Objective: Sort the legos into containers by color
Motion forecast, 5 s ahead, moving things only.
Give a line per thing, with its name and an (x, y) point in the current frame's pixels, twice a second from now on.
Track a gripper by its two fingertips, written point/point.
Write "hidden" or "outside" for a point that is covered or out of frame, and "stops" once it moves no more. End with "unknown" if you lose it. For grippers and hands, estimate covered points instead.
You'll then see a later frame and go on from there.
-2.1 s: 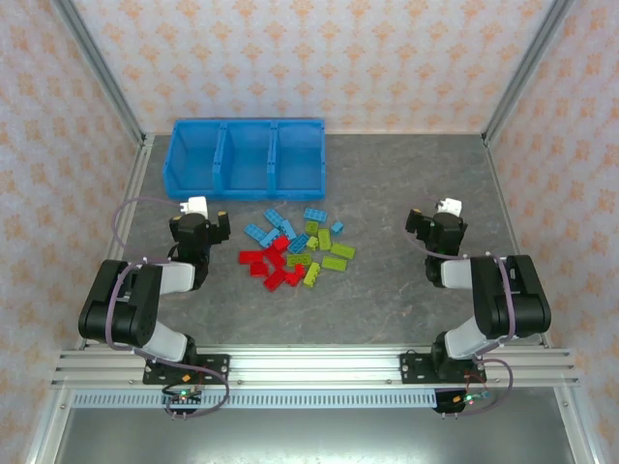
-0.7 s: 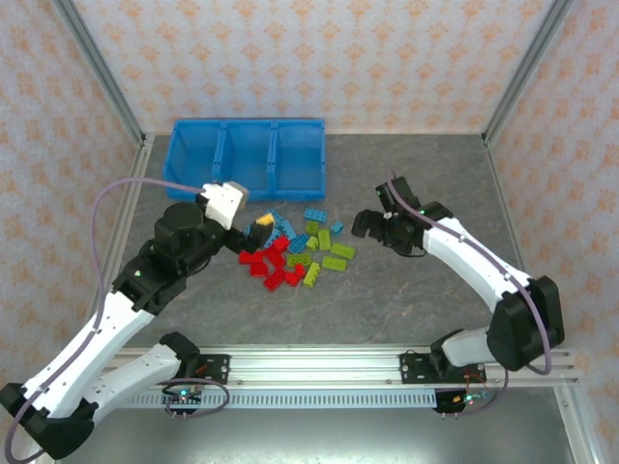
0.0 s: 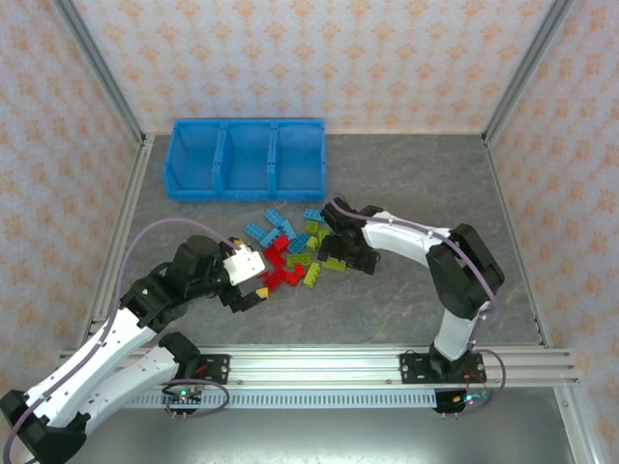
green lego brick: (334, 263) (333, 261) (331, 247) hidden (306, 183) stops
small red lego brick: (258, 270) (258, 270) (258, 270) (258, 270) (258, 270) hidden hidden hidden hidden hidden (200, 158)
robot's left gripper: (248, 251)/(265, 288) (247, 247)/(265, 284) (243, 245)/(262, 281) (235, 240)/(258, 274) (230, 235)/(258, 264) (236, 250)/(263, 252) (243, 268)/(267, 265) (249, 268)/(270, 265) (249, 267)/(264, 264) (189, 169)/(203, 161) (186, 159)/(201, 150)
robot's right gripper: (328, 259)/(360, 268) (325, 260)/(351, 267) (332, 228)/(353, 233) (297, 147)/(317, 152) (288, 149)/(316, 153) (331, 174)/(366, 176) (335, 204)/(369, 207) (334, 205)/(369, 208) (332, 206)/(366, 209) (330, 205)/(363, 209) (342, 201)/(377, 207)

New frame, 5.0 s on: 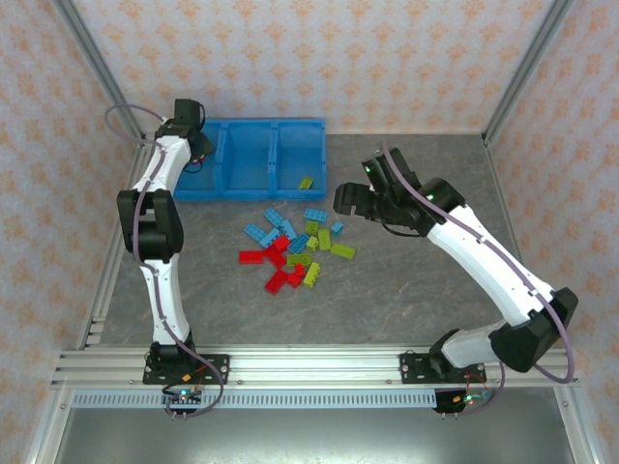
small red lego brick: (200, 158) hidden hidden (192, 172) (192, 172) hidden hidden hidden (192, 172) stops
small blue lego brick: (337, 227) (337, 227) (337, 227) (337, 227) hidden hidden hidden (244, 165) stops
robot's left gripper: (186, 159)/(201, 150) (182, 161)/(202, 149) (237, 219)/(264, 235) (235, 223)/(261, 253) (229, 217)/(258, 242) (219, 160)/(258, 163) (194, 174)/(234, 173) (200, 196)/(239, 193) (205, 220)/(240, 210) (222, 273)/(248, 259) (233, 263)/(263, 255)
robot's right gripper: (342, 201)/(377, 207) (331, 210)/(364, 215) (327, 214)/(354, 218) (330, 225)/(345, 231) (341, 225)/(346, 227) (327, 187)/(334, 189) (258, 167)/(264, 169) (242, 155)/(257, 162) (263, 150)/(284, 156) (330, 218)/(357, 219) (338, 226)/(366, 226)

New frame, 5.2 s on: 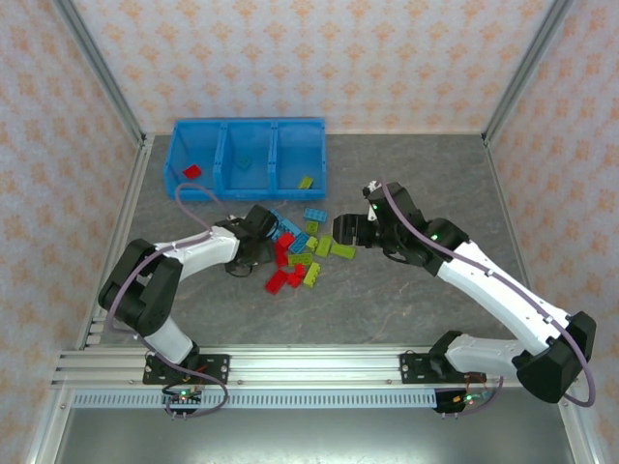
green lego brick: (342, 250) (342, 250) (342, 250) (342, 250) (342, 250) (342, 250) (342, 250) hidden hidden (346, 225) (333, 193)
robot's left gripper: (238, 261)/(265, 254) (240, 258)/(260, 252) (188, 179)/(206, 166) (187, 163)/(206, 151) (179, 154)/(201, 139) (258, 194)/(286, 212) (272, 216)/(288, 252) (272, 214)/(288, 250) (270, 212)/(286, 249) (268, 209)/(285, 245) (264, 210)/(282, 246)
robot's right gripper: (338, 227)/(366, 227) (326, 225)/(353, 227) (321, 219)/(347, 221) (322, 219)/(349, 222) (323, 218)/(351, 221) (338, 238)/(365, 243) (335, 252)/(361, 259) (339, 253)/(357, 259) (346, 245)/(352, 247) (339, 227)/(364, 223) (348, 235)/(355, 233)

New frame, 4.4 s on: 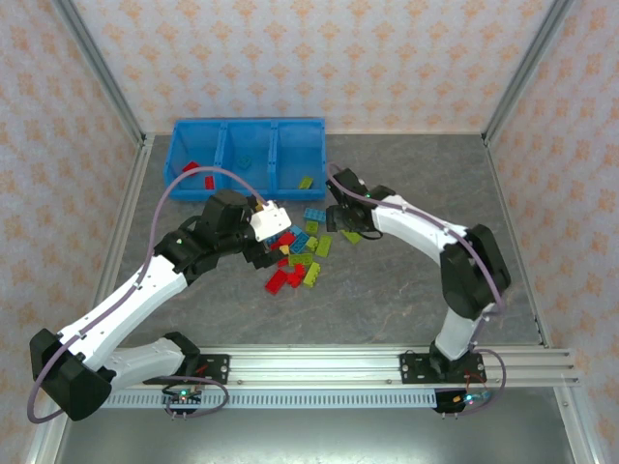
green lego brick: (349, 233) (337, 202) (324, 170) hidden (305, 178) stops
blue lego brick: hidden hidden hidden (254, 231) (254, 231) (254, 231) hidden hidden hidden (241, 174) (240, 173)
robot's left gripper: (268, 209)/(286, 245) (266, 212)/(283, 248) (233, 185)/(267, 208) (210, 177)/(249, 193) (199, 179)/(240, 179) (233, 237)/(262, 223) (239, 241)/(257, 230) (239, 220)/(247, 214) (240, 149)/(250, 144) (238, 146)/(254, 141) (259, 211)/(279, 207)
robot's right gripper: (336, 222)/(363, 221) (346, 237)/(356, 235) (324, 180)/(332, 180) (290, 166)/(305, 165) (306, 169)/(326, 168) (316, 220)/(346, 219) (313, 219)/(343, 218) (324, 224)/(355, 224) (325, 219)/(355, 221) (334, 218)/(365, 222) (349, 222)/(382, 228)

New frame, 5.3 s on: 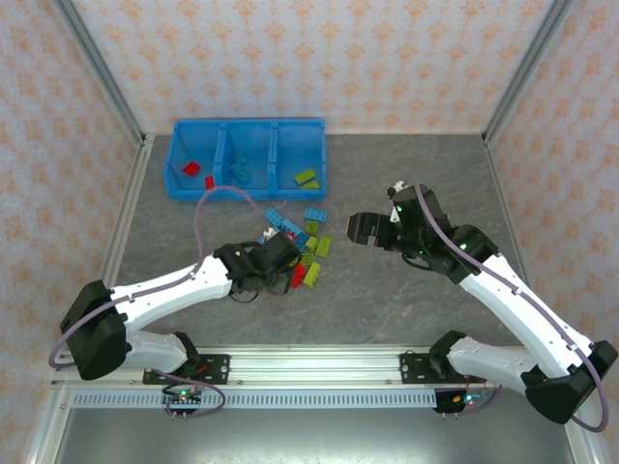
red lego brick: (276, 281) hidden hidden (259, 204) hidden (205, 160) hidden (204, 160) stops
green lego brick: (324, 246) (324, 246) (324, 246) (324, 246) (324, 246) (324, 246) (324, 246) (329, 248) (332, 249) hidden (287, 184)
robot's left gripper: (266, 270)/(284, 276) (265, 278)/(282, 287) (275, 279)/(282, 282) (241, 196)/(250, 196) (193, 142)/(202, 138) (191, 147)/(204, 142) (219, 172)/(241, 177) (217, 202)/(246, 218) (205, 199)/(239, 215) (198, 197)/(234, 213) (199, 198)/(235, 214)
robot's right gripper: (354, 225)/(387, 230) (355, 225)/(388, 231) (344, 218)/(377, 225) (297, 230)/(327, 235) (307, 232)/(337, 236) (318, 234)/(350, 237) (323, 245)/(348, 251) (322, 241)/(337, 247) (332, 229)/(341, 232) (297, 153)/(307, 153) (284, 159)/(301, 156)

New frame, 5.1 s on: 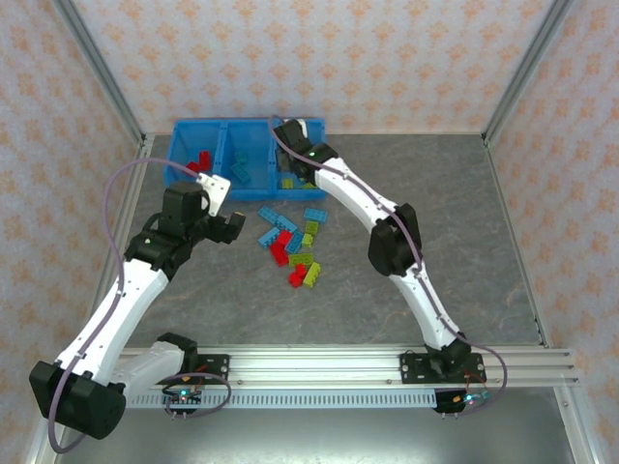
blue lego brick: (269, 237) (269, 237) hidden hidden hidden hidden (259, 166) stops
robot's left gripper: (200, 198)/(236, 214) (235, 206)/(266, 222) (249, 237)/(270, 245) (259, 235)/(269, 239) (250, 206)/(257, 207) (246, 156)/(252, 156) (244, 145)/(257, 144) (226, 180)/(242, 186) (227, 210)/(244, 224) (224, 207)/(249, 228) (225, 208)/(255, 235)
robot's right gripper: (285, 158)/(303, 155) (311, 193)/(340, 189) (316, 229)/(344, 224) (318, 229)/(346, 224) (315, 228)/(344, 225) (318, 225)/(347, 222) (325, 222)/(355, 221) (302, 244)/(329, 246) (302, 240)/(318, 242) (313, 240)/(319, 241) (305, 182)/(311, 183)

